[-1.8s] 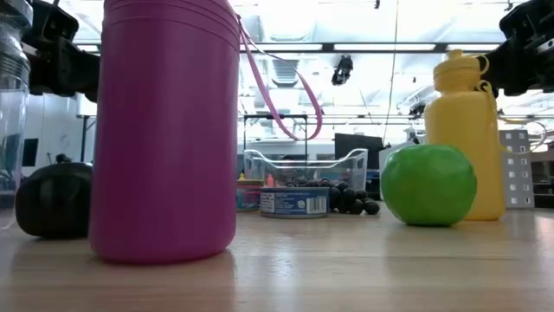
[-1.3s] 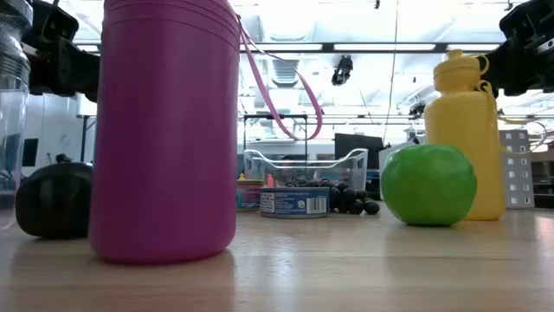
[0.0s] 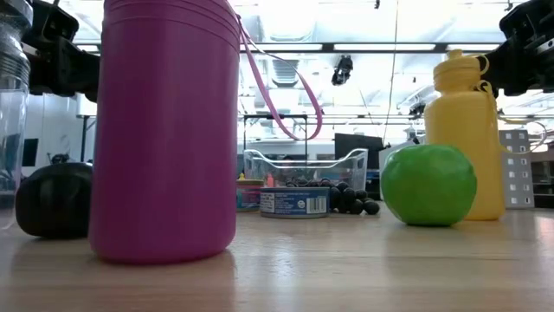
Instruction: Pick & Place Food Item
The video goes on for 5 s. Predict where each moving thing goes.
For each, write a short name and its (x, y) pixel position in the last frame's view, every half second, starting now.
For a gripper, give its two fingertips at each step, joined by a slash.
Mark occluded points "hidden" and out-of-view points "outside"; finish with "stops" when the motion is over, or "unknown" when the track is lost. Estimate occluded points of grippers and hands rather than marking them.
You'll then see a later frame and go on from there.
robot's right gripper: (442, 73)/(442, 74) (442, 73)/(442, 73) (444, 31)/(444, 31) (444, 31)/(444, 31) outside outside outside outside outside outside/(469, 18) (477, 28)/(455, 38)

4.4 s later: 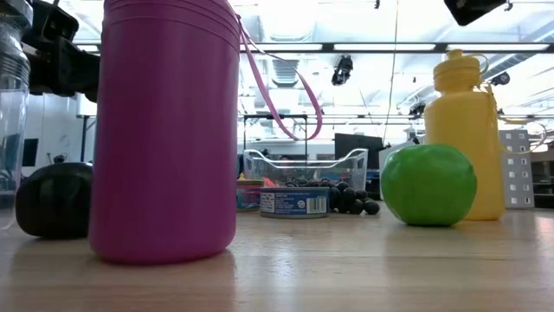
yellow water bottle: (464, 141) (464, 141) (464, 141) (461, 142) (457, 142) (454, 142) (454, 141) (453, 141) (446, 120) (439, 67) (420, 29)
robot's right gripper: outside/(470, 7) (478, 26)/(455, 37) (466, 37)/(449, 45) (458, 57)/(444, 64) (457, 64)/(444, 69) (455, 63)/(445, 68) (453, 64)/(446, 67) (453, 64)/(446, 67) (451, 42)/(444, 46) outside outside

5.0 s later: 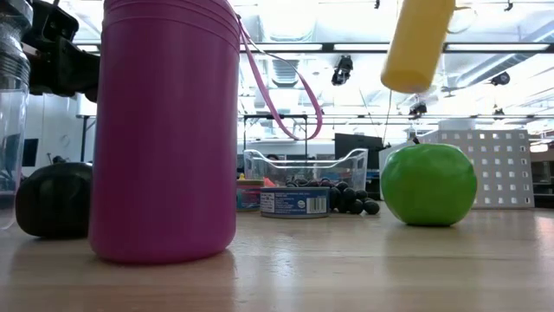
yellow water bottle: (420, 29) (408, 43) (415, 81) (422, 115) (425, 135) (426, 146) (427, 150) stops
robot's right gripper: outside outside (408, 50)/(410, 51) (418, 79)/(421, 79) (419, 98)/(422, 98) (420, 111)/(424, 110) (421, 116)/(425, 116) (421, 120)/(426, 120) (418, 121)/(428, 120) (416, 118)/(428, 118) (414, 109)/(426, 109)

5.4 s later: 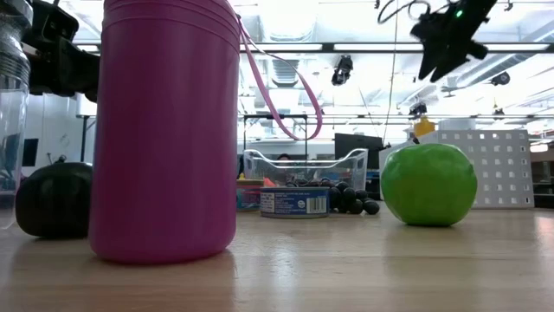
robot's left gripper: (128, 57)/(127, 56) (128, 57)/(127, 56) (128, 57)/(127, 56) (128, 57)/(127, 56) (128, 57)/(127, 56) (128, 57)/(127, 56) (128, 57)/(127, 56) (128, 57)/(127, 56) (129, 45)/(127, 44) outside outside
robot's right gripper: (420, 80)/(430, 82) (435, 62)/(440, 68) (448, 59)/(448, 63) (443, 67)/(443, 68) (453, 41)/(452, 42) stops

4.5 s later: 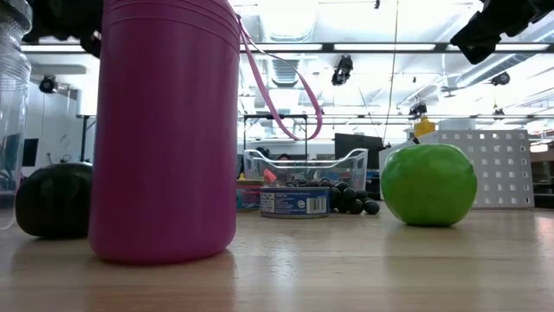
robot's left gripper: outside outside outside outside (146, 10)/(145, 8) (111, 62)/(110, 61) (110, 78)/(109, 77) (118, 78)/(117, 77) (106, 117)/(105, 117) (130, 132)/(116, 129) (138, 157)/(122, 159)

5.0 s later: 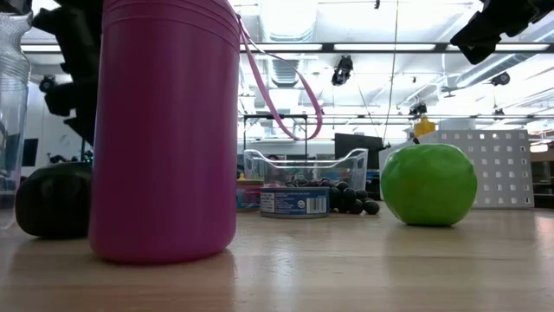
robot's left gripper: (138, 157)/(122, 159) (140, 164)/(122, 167) (135, 184)/(112, 189) (129, 188)/(106, 191) (129, 188)/(112, 190) (130, 182)/(114, 183) (124, 146)/(120, 143) (127, 135)/(145, 132) (111, 145)/(136, 145) (100, 156)/(130, 159) (109, 133)/(137, 131)

